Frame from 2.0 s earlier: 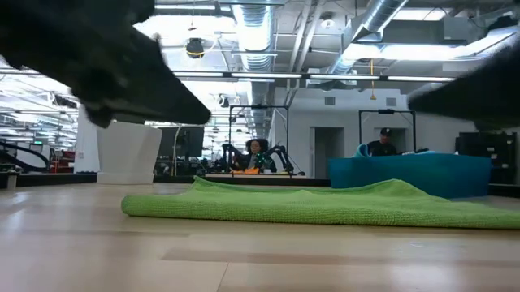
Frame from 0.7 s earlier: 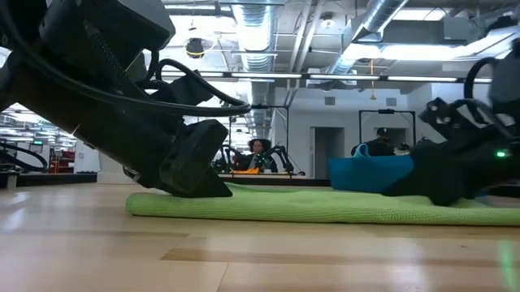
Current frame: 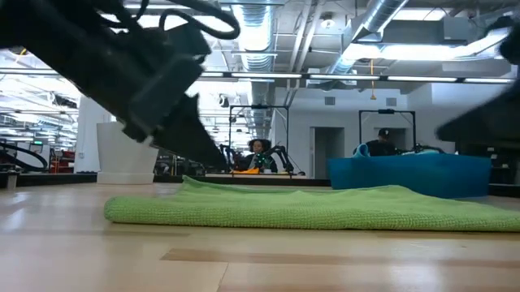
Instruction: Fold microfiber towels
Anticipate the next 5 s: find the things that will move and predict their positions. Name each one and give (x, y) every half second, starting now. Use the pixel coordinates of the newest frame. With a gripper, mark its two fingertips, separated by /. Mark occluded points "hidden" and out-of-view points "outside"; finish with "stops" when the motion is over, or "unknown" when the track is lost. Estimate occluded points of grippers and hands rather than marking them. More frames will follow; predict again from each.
green microfiber towel: (318, 208) (318, 208) (317, 208) (313, 208) (309, 208) (305, 208) (303, 208) (304, 209) (305, 209) (303, 208) (268, 209)
robot's left gripper: (222, 166)/(223, 166) (215, 148)/(216, 147) (157, 224)/(157, 224) (120, 196)/(120, 196) (121, 121)/(121, 120) (231, 141)/(232, 141) (313, 157)/(313, 157) (295, 228)/(296, 228) (284, 241)/(285, 241) (282, 244)/(283, 245) (290, 172)/(291, 172)
robot's right gripper: (434, 133)/(434, 134) (510, 212)/(507, 212) (511, 109)/(507, 112) (514, 29)/(508, 34) outside/(494, 130) outside/(487, 212) (502, 242)/(478, 235) (518, 180)/(477, 177) outside/(490, 230) (510, 233)/(505, 231) (467, 202)/(464, 202)

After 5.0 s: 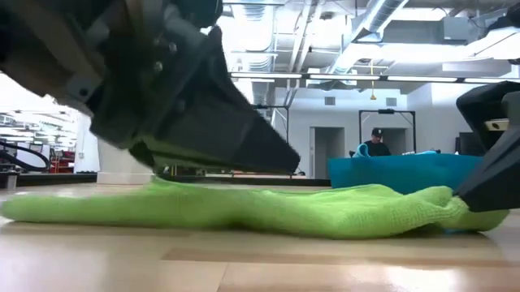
green microfiber towel: (268, 209) (266, 210) (268, 211) (251, 206) (256, 200) (262, 195) (251, 192) (240, 189) (227, 188) (227, 205) (226, 206)
robot's left gripper: (291, 173)/(292, 173) (332, 176)/(333, 176) (370, 244)/(372, 244) (376, 283)/(378, 284) (260, 144)/(261, 144) (174, 198)/(174, 199) (177, 213)/(177, 213) (189, 208)/(190, 208) (186, 212)/(186, 213) (166, 173)/(166, 174) (148, 119)/(148, 119)
robot's right gripper: (467, 203)/(465, 202) (464, 199)/(463, 198) (479, 189)/(477, 189) (349, 152)/(348, 152) (326, 146)/(325, 146) (296, 115)/(295, 116) (249, 83)/(249, 84) (222, 83)/(222, 84) (159, 115)/(160, 116) (152, 184)/(153, 183) (158, 211)/(161, 210)

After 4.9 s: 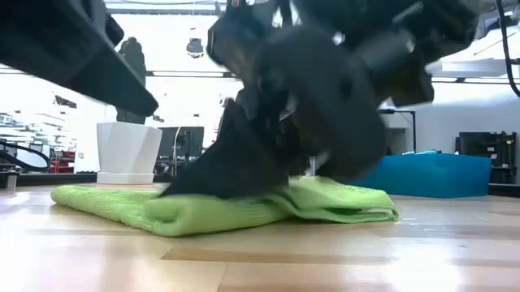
green microfiber towel: (226, 206) (226, 206) (226, 206) (226, 206) (227, 205) (227, 204) (228, 204) (223, 201) (216, 198) (211, 196) (203, 198)
robot's left gripper: (154, 113)/(153, 112) (151, 183)/(151, 184) (182, 168)/(181, 169) (159, 232)/(159, 233) (153, 240)/(153, 241) (148, 244)/(147, 245) (145, 247)/(144, 248) (139, 252)/(138, 253) (133, 255)/(133, 256) (132, 256)/(132, 257) (92, 250)/(90, 252)
robot's right gripper: (158, 202)/(160, 201) (156, 220)/(159, 218) (155, 220)/(158, 218) (156, 212)/(159, 211) (189, 130)/(192, 138) (388, 212)/(363, 197) (383, 228)/(367, 217) (364, 202)/(363, 202) (319, 161)/(317, 160) (297, 158)/(295, 157) (271, 146)/(268, 146)

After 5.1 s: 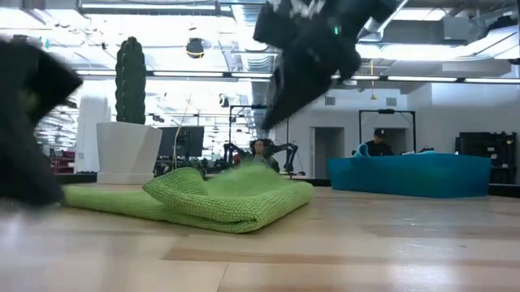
green microfiber towel: (199, 200) (197, 202) (197, 204) (198, 202) (194, 203) (185, 204) (181, 204) (184, 203) (182, 201) (182, 200) (189, 203)
robot's left gripper: (74, 211)/(72, 212) (194, 87)/(194, 87) (184, 146)/(184, 146) (135, 209)/(135, 209) (132, 209)/(132, 209) (134, 212)/(134, 212) (124, 216)/(124, 216) (126, 214)/(126, 214) (156, 152)/(156, 153) (157, 198)/(158, 199) (159, 199)/(160, 200)
robot's right gripper: (268, 132)/(265, 132) (265, 87)/(266, 91) (246, 176)/(248, 176) (251, 195)/(254, 194) (236, 123)/(238, 126) (189, 193)/(192, 191) (182, 131)/(186, 133) (217, 174)/(221, 172) (213, 173)/(215, 172) (225, 172)/(226, 172) (213, 152)/(221, 154)

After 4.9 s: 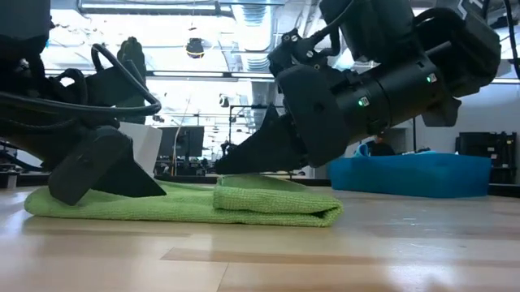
green microfiber towel: (188, 203) (193, 204) (198, 199) (200, 199) (201, 204) (207, 204) stops
robot's left gripper: (159, 199)/(159, 200) (160, 200)/(161, 200) (160, 200)/(160, 201) (159, 198)/(159, 198) (168, 194)/(168, 194) (180, 164)/(181, 164) (173, 203)/(173, 203) stops
robot's right gripper: (217, 168)/(222, 168) (225, 144)/(232, 144) (232, 192)/(235, 191) (240, 141)/(243, 141) (237, 138)/(240, 139) (251, 162)/(253, 161) (224, 154)/(225, 151) (219, 154)/(216, 152) (213, 173)/(211, 170) (216, 188)/(214, 184) (215, 185)/(214, 184)

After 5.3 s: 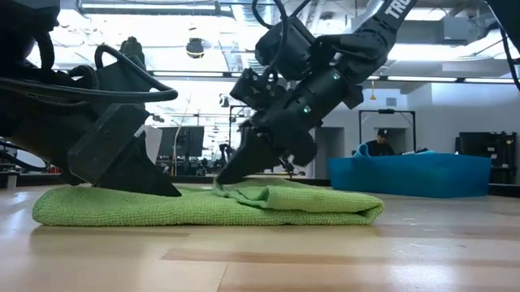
green microfiber towel: (208, 204) (206, 204) (203, 204) (203, 204) (205, 205) (198, 206) (192, 206) (189, 205) (186, 204) (183, 203) (180, 203)
robot's left gripper: (170, 206)/(170, 206) (170, 206)/(170, 206) (169, 206)/(169, 206) (169, 206)/(169, 206) (170, 205)/(171, 205) (172, 205)/(173, 205) (173, 203)/(174, 203) (164, 112)/(164, 112) (111, 173)/(111, 173) (73, 161)/(73, 161) (98, 112)/(98, 112)
robot's right gripper: (219, 179)/(219, 178) (222, 178)/(222, 178) (223, 179)/(223, 179) (230, 99)/(231, 105) (328, 91)/(326, 96) (260, 183)/(261, 183) (231, 130)/(231, 132) (241, 156)/(241, 156) (216, 198)/(216, 198) (188, 188)/(190, 188) (160, 151)/(162, 152)

